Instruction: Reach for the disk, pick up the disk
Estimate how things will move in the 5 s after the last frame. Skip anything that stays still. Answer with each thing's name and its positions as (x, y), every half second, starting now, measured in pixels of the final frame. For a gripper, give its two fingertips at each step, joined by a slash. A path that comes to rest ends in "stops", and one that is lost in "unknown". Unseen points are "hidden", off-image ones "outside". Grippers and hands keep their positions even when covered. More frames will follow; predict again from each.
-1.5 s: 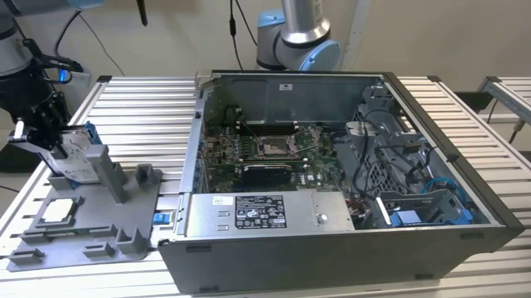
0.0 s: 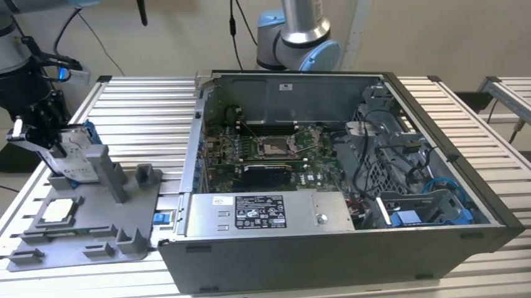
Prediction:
hard disk in blue caddy: (76, 153) (74, 151) (72, 148) (70, 146) (68, 143) (66, 141) (64, 138) (62, 135) (60, 131) (58, 128) (56, 124)
gripper: (68, 152)/(68, 152) (66, 150)/(66, 150) (65, 148)/(65, 148) (63, 146)/(63, 146) (62, 143)/(62, 143) (60, 141)/(60, 141) (58, 138)/(58, 138) (56, 134)/(56, 134) (53, 130)/(53, 130) (50, 126)/(50, 126) (48, 122)/(48, 122)

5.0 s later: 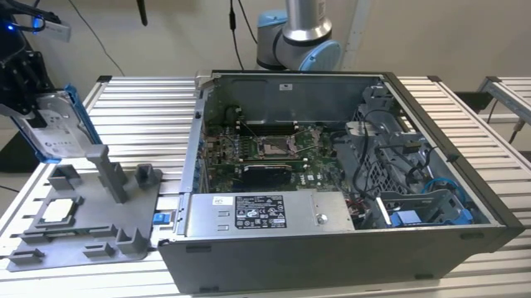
hard disk in blue caddy: (56, 124) (54, 120) (51, 115) (49, 111) (46, 106) (43, 100) (40, 93) (37, 87) (33, 81) (29, 75) (26, 69)
gripper: (48, 122)/(48, 122) (45, 118)/(45, 118) (42, 113)/(42, 113) (38, 108)/(38, 108) (35, 102)/(35, 102) (30, 95)/(30, 95) (25, 88)/(25, 88) (22, 83)/(22, 83) (18, 77)/(18, 77) (14, 71)/(14, 71) (10, 65)/(10, 65)

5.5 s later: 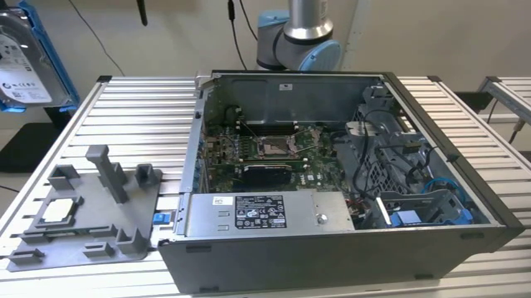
hard disk in blue caddy: (21, 60) (16, 50) (12, 43) (9, 38) (10, 38) (11, 38) (12, 38) (17, 38) (25, 39) (33, 39) (41, 39)
gripper: (3, 55)/(3, 55) outside outside outside outside outside outside outside (6, 30)/(6, 30) (15, 30)/(15, 30) (26, 30)/(26, 30)

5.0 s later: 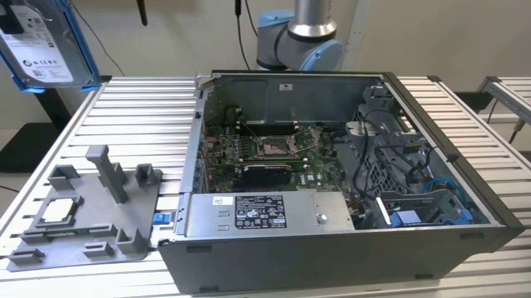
hard disk in blue caddy: (41, 39) (51, 39) (54, 39) (58, 39) (63, 39) (68, 39) (77, 39) (86, 39) (96, 39) (105, 39) (116, 39)
gripper: (26, 30)/(26, 30) (36, 30)/(36, 30) (42, 30)/(42, 30) (42, 30)/(42, 30) (43, 30)/(43, 30) (50, 30)/(50, 30) (63, 30)/(63, 30) (73, 30)/(73, 30) (83, 30)/(83, 30) (93, 30)/(93, 30) (105, 30)/(105, 30)

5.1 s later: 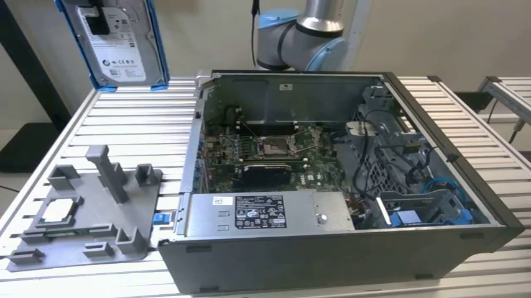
hard disk in blue caddy: (119, 39) (128, 39) (138, 39) (149, 39) (157, 39) (165, 39) (174, 39) (183, 39) (196, 39) (209, 39) (222, 39)
gripper: (107, 30)/(107, 30) (118, 31)/(118, 31) (128, 31)/(128, 31) (140, 31)/(140, 31) (150, 31)/(150, 31) (158, 31)/(158, 31) (165, 31)/(165, 31) (175, 31)/(175, 31) (188, 31)/(188, 31) (202, 31)/(202, 31) (216, 31)/(216, 31)

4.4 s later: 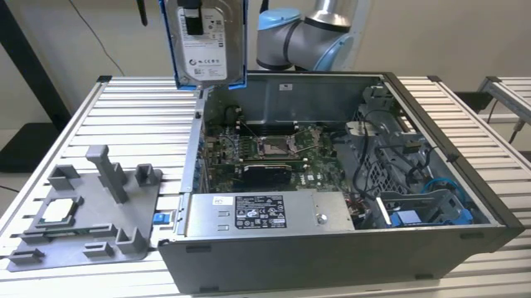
hard disk in blue caddy: (207, 39) (219, 39) (232, 39) (243, 39) (254, 39) (264, 39) (274, 39) (284, 39) (296, 39) (308, 39) (320, 39)
gripper: (199, 31)/(199, 31) (213, 31)/(213, 31) (226, 31)/(226, 31) (238, 32)/(238, 32) (248, 32)/(248, 32) (256, 32)/(256, 32) (265, 32)/(265, 32) (278, 32)/(278, 32) (290, 32)/(290, 32) (301, 32)/(301, 32) (313, 32)/(313, 32)

